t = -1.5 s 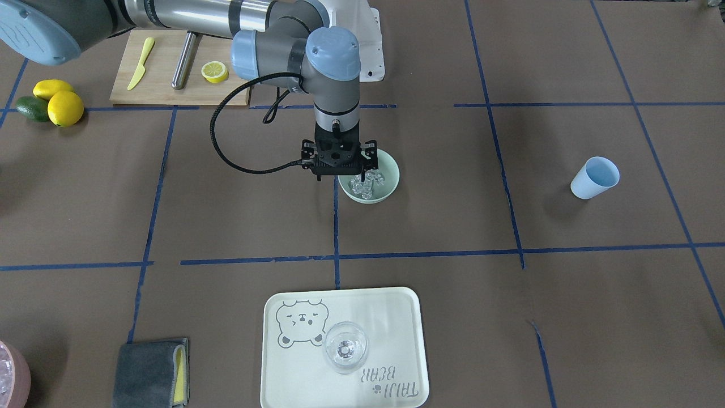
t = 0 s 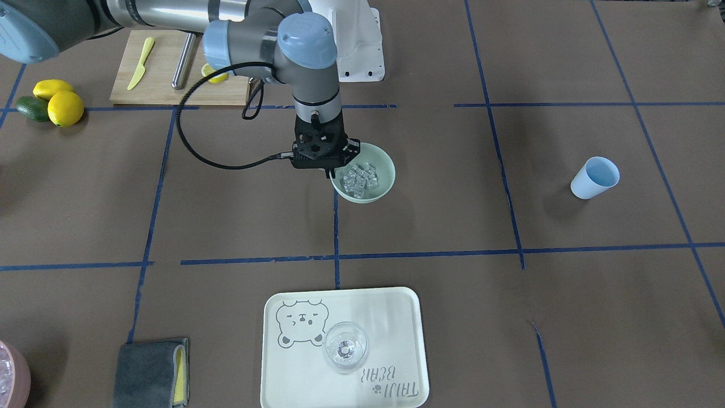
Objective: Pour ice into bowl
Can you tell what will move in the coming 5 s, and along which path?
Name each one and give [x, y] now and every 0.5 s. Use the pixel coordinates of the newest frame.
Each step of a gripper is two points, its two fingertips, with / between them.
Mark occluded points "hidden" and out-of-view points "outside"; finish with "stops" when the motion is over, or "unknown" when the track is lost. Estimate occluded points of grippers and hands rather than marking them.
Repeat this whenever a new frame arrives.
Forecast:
green bowl of ice: [362, 173] [301, 164] [223, 174] [143, 185] [97, 192] stops
robot's right gripper: [332, 177]/[330, 177] [274, 170]/[272, 171] [156, 191]/[154, 192] [79, 193]/[76, 193] [70, 207]/[68, 208] [76, 204]/[65, 208] [56, 204]/[14, 216] outside outside outside outside

